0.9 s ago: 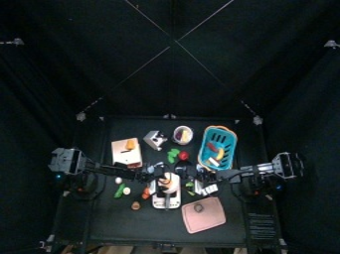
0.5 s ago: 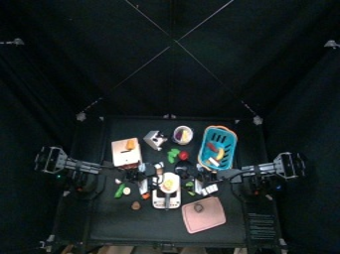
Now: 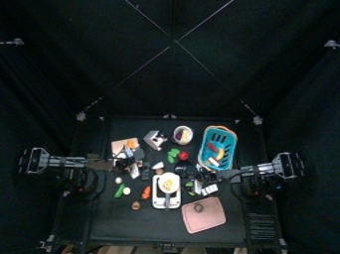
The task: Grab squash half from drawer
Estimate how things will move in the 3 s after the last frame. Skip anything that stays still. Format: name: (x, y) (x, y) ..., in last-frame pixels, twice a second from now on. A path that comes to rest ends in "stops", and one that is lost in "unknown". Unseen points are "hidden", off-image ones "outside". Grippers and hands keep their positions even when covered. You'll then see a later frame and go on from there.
robot's left gripper: (146, 164) (134, 146) (132, 144) (132, 145) (133, 145) (132, 145) (130, 146)

